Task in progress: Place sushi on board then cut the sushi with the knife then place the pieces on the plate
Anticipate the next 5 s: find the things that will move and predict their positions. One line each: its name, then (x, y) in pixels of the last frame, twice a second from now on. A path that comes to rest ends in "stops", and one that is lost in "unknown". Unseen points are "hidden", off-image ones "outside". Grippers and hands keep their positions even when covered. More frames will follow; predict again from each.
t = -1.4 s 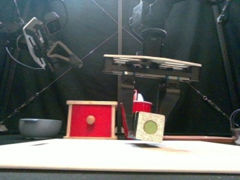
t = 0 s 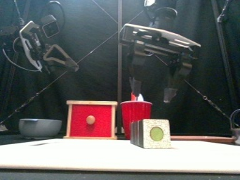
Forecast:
red plastic knife: (134, 112) (134, 112) (134, 112) (134, 112) (134, 112) (134, 112) (134, 112) (133, 110) (133, 109) (133, 107) (133, 106)
robot's left gripper: (65, 61) (66, 62) (66, 63) (67, 64) (64, 68) (62, 70) (62, 70) (62, 70) (61, 72) stops
robot's right gripper: (152, 84) (151, 64) (145, 58) (130, 68) (128, 79) (130, 84) (130, 86) (128, 84) (128, 84) (129, 84) (130, 88)

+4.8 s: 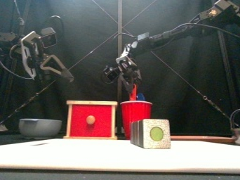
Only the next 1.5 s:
red plastic knife: (132, 106) (135, 106) (139, 105) (143, 104)
robot's right gripper: (129, 87) (132, 89) (136, 93) (144, 90)

